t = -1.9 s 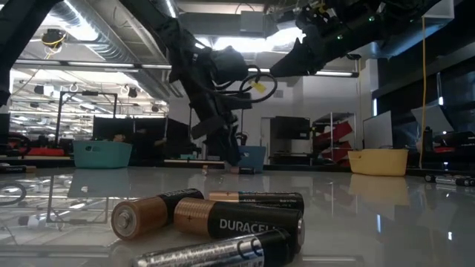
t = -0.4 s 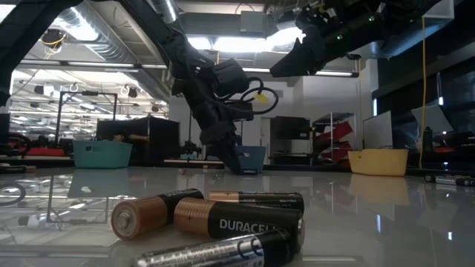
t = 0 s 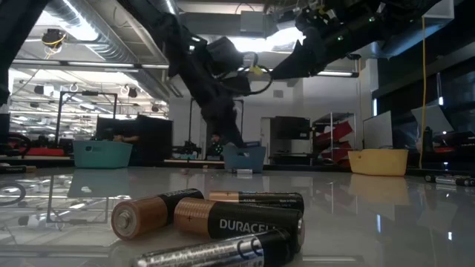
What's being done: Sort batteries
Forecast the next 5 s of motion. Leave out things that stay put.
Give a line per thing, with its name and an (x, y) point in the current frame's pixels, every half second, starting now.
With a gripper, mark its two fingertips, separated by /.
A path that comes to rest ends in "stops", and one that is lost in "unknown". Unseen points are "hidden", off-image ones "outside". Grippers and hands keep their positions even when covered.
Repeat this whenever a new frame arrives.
black and copper battery: (247, 145) (236, 131) (233, 133) hidden hidden hidden hidden hidden hidden hidden hidden
robot's left gripper: (242, 146)/(242, 146) (232, 133)/(233, 133) (232, 135)/(233, 134) (233, 135)/(235, 134) (206, 86)/(206, 84) (182, 59)/(181, 58) (178, 59)/(177, 58) (173, 59)/(154, 40) (153, 54)/(121, 33) (137, 57)/(106, 38) (133, 49)/(100, 29)
robot's right gripper: (273, 75)/(275, 79) (280, 78)/(283, 80) (280, 77)/(283, 79) (281, 78)/(283, 80) (290, 85)/(292, 87) (301, 74)/(302, 82) (296, 75)/(297, 82) (284, 71)/(282, 85) (308, 27)/(293, 61) (275, 118)/(270, 135) (285, 168)/(280, 172)

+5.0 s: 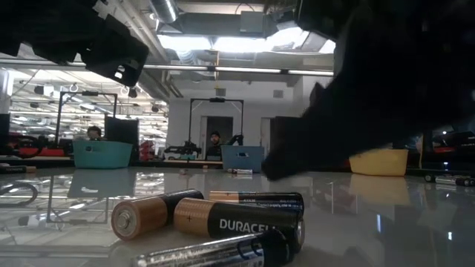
black and copper battery: (256, 202) (267, 198) (278, 193) (268, 163) (250, 131) (249, 136) hidden hidden hidden hidden hidden
robot's left gripper: (133, 49)/(100, 29) (161, 46)/(137, 29) (170, 28)/(156, 16) (169, 83)/(160, 78) (174, 100)/(167, 96) (175, 101)/(170, 97) (166, 117)/(160, 114) (165, 109)/(157, 106) (166, 91)/(156, 86) (165, 92)/(154, 86) (162, 90)/(151, 84)
robot's right gripper: (285, 168)/(280, 172) (296, 220)/(289, 212) (293, 220)/(293, 217) (288, 126)/(289, 125) (253, 125)/(255, 126) (250, 134)/(254, 135) (241, 116)/(244, 119) (229, 56)/(232, 65) (242, 47)/(246, 65) (211, 113)/(225, 136) (197, 111)/(234, 142)

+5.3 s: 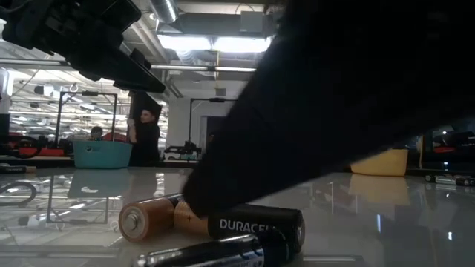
black and copper battery: (240, 223) (244, 224) (289, 193) (283, 137) (250, 114) (246, 130) hidden hidden hidden hidden hidden
robot's left gripper: (162, 90)/(151, 84) (162, 90)/(151, 84) (162, 90)/(151, 84) (162, 90)/(151, 84) (158, 97)/(146, 92) (158, 99)/(146, 94) (158, 99)/(146, 94) (157, 95)/(145, 90) (132, 69)/(95, 53) (122, 73)/(78, 56) (119, 113)/(79, 106)
robot's right gripper: (225, 184)/(251, 186) (255, 210)/(269, 203) (301, 207)/(304, 204) (296, 106)/(298, 105) (245, 113)/(247, 114) (243, 142)/(245, 142) (243, 146)/(250, 147) (227, 109)/(233, 113) (250, 63)/(252, 68) (282, 79)/(265, 87) (219, 134)/(200, 135)

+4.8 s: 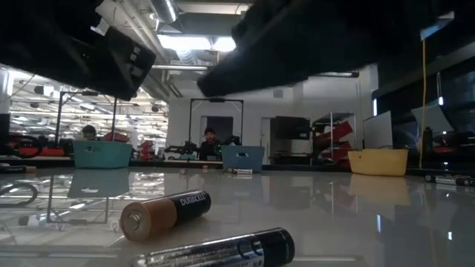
black and copper battery: (163, 214) (163, 214) (162, 209) (160, 204) (215, 97) (240, 103) (250, 134) hidden hidden hidden hidden
robot's left gripper: (124, 99)/(85, 89) (119, 112)/(79, 104) (119, 112)/(80, 104) (114, 121)/(75, 114) (104, 136)/(68, 130) (124, 134)/(97, 129) (162, 123)/(147, 124) (183, 136)/(180, 137) (181, 122)/(186, 121) (170, 125)/(174, 124) (194, 134)/(196, 134)
robot's right gripper: (241, 88)/(219, 96) (194, 115)/(171, 121) (200, 219)/(178, 204) (184, 204)/(181, 203) (228, 96)/(227, 98) (234, 104)/(237, 105) (249, 137)/(251, 139) (248, 140)/(254, 143) (247, 138)/(251, 140) (253, 94)/(255, 98) (277, 54)/(276, 60)

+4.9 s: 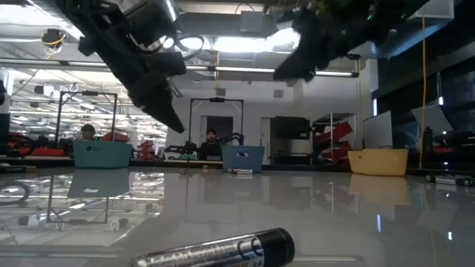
small battery: (183, 171) (183, 171) (183, 171) (178, 172) (173, 172) (169, 172) (162, 170) (141, 158) (119, 147) (102, 138) hidden
robot's left gripper: (186, 132)/(186, 133) (189, 148)/(198, 145) (181, 159)/(190, 158) (178, 178)/(187, 178) (170, 178)/(179, 179) (161, 180)/(168, 181) (166, 176)/(167, 176) (170, 122)/(171, 121) (120, 119)/(121, 119) (104, 146)/(107, 147) (104, 148)/(110, 150)
robot's right gripper: (277, 70)/(275, 76) (297, 47)/(295, 53) (295, 41)/(294, 46) (295, 41)/(294, 47) (295, 42)/(294, 47) (295, 42)/(294, 47) (296, 49)/(296, 53) (317, 102)/(320, 104) (318, 109)/(322, 111) stops

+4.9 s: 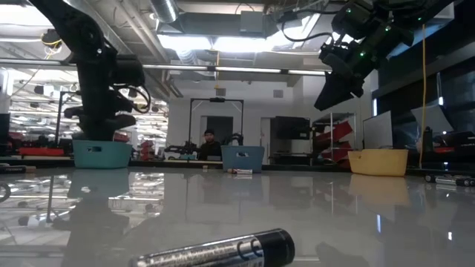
robot's left gripper: (102, 150)/(107, 151) (146, 113)/(152, 113) (201, 123)/(207, 119) (208, 125)/(214, 122) (207, 136)/(214, 135) (201, 140)/(214, 138) (203, 152)/(215, 149) (207, 152)/(219, 150) (207, 154)/(219, 152) (204, 163)/(217, 162) (201, 166)/(214, 167)
robot's right gripper: (316, 107)/(320, 110) (314, 105)/(318, 108) (313, 104)/(316, 107) (305, 96)/(308, 98) (309, 100)/(311, 101) (310, 101)/(312, 103) (315, 112)/(318, 115) (318, 118)/(321, 121) stops

